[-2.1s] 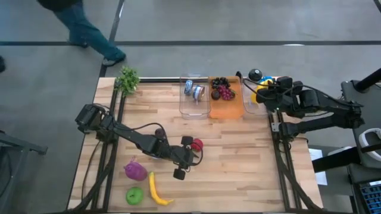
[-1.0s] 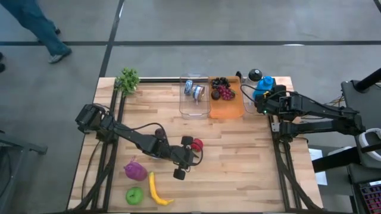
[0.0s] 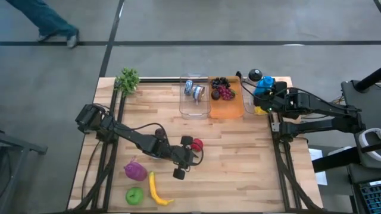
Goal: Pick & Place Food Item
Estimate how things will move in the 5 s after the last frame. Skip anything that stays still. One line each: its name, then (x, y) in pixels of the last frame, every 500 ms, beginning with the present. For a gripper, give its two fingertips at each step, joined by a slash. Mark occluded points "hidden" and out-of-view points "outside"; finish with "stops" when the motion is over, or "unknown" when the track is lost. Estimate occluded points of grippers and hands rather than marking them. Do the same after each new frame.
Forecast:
red round fruit: (196, 145) (196, 145) (197, 145) (197, 145) (200, 145) (203, 145) (207, 146) stops
robot's left gripper: (197, 158)/(196, 163) (190, 150)/(190, 155) (187, 146)/(187, 151) (189, 144)/(190, 149) (192, 144)/(193, 149) (195, 145)/(196, 150) (200, 146)/(201, 151) (202, 146)/(203, 151) (200, 144)/(200, 149) (196, 143)/(196, 148) (192, 142)/(193, 148)
robot's right gripper: (265, 89)/(270, 88) (240, 106)/(243, 104) (228, 127)/(229, 125) (225, 129)/(226, 127) (224, 129)/(225, 127) (224, 129)/(225, 127) (223, 129)/(224, 127) (223, 129)/(223, 127) (222, 129)/(223, 127) (222, 132)/(223, 130) (220, 132)/(221, 131)

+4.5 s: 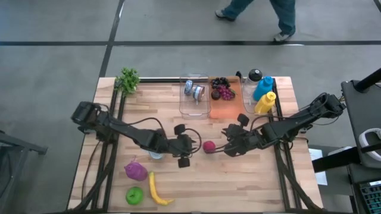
robot's right gripper: (222, 132)/(223, 130) (220, 132)/(221, 131) (214, 140)/(215, 138) (211, 143)/(213, 138) (211, 143)/(213, 137) (211, 143)/(213, 137) (212, 147)/(213, 141) (211, 147)/(212, 141) (211, 151)/(212, 140) (212, 155)/(213, 140) (211, 156)/(212, 140)

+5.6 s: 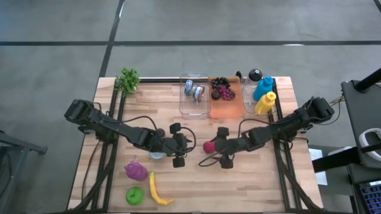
red round fruit: (209, 147) (209, 147) (209, 147) (209, 147) (209, 147) (209, 145) (211, 133) (218, 109) (224, 99) stops
robot's right gripper: (212, 157)/(211, 142) (210, 154)/(208, 139) (209, 153)/(208, 139) (207, 156)/(205, 142) (207, 153)/(206, 144) (206, 152)/(205, 143) (206, 138)/(207, 129) (212, 109)/(217, 103) (220, 102)/(226, 97) (221, 101)/(228, 97) (220, 102)/(229, 96)

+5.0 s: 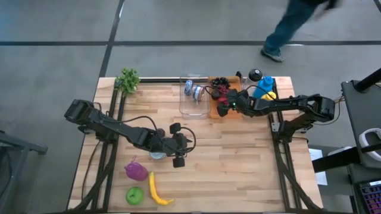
blue tin can with silver lid: (157, 152) (157, 152) (157, 152) (157, 152) (157, 152) (157, 152) hidden hidden hidden hidden (194, 155)
robot's left gripper: (192, 142)/(193, 147) (192, 142)/(193, 147) (192, 142)/(193, 147) (192, 142)/(192, 147) (177, 142)/(178, 147) (170, 148)/(171, 152) (156, 148)/(158, 152) (157, 151)/(157, 152) (168, 155)/(168, 155) (181, 156)/(181, 156) (193, 155)/(193, 155)
robot's right gripper: (220, 102)/(229, 96) (219, 99)/(229, 93) (217, 109)/(224, 100) (215, 117)/(222, 106) stops

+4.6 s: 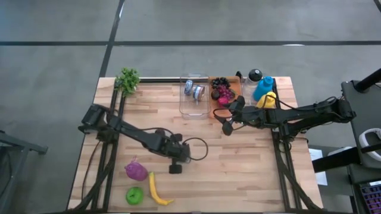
blue tin can with silver lid: hidden (194, 155) (196, 155) (196, 155) (196, 155) (196, 155) (196, 155) (196, 155) (195, 154) (193, 153) (188, 148)
robot's left gripper: (183, 156)/(183, 156) (195, 155)/(195, 155) (190, 147)/(190, 147) (188, 148)/(188, 148) (188, 149)/(188, 149) (188, 149)/(188, 149) (188, 149)/(188, 149) (187, 149)/(187, 149) (187, 148)/(187, 148) (186, 147)/(186, 147) (184, 146)/(184, 146)
robot's right gripper: (214, 116)/(220, 105) (214, 116)/(221, 105) (214, 118)/(220, 107) (214, 124)/(217, 113) stops

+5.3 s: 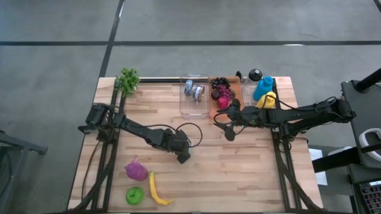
blue tin can with silver lid: (184, 146) hidden hidden (177, 138) (179, 138) (180, 139) (180, 138) (180, 138) (181, 137) hidden hidden
robot's left gripper: (181, 146)/(181, 146) (180, 146)/(180, 146) (178, 144)/(178, 144) (174, 140)/(174, 140) (173, 137)/(173, 137) (174, 136)/(174, 136) (179, 138)/(179, 138) (179, 138)/(179, 139) (181, 139)/(181, 139) (179, 137)/(179, 137) (184, 139)/(184, 139)

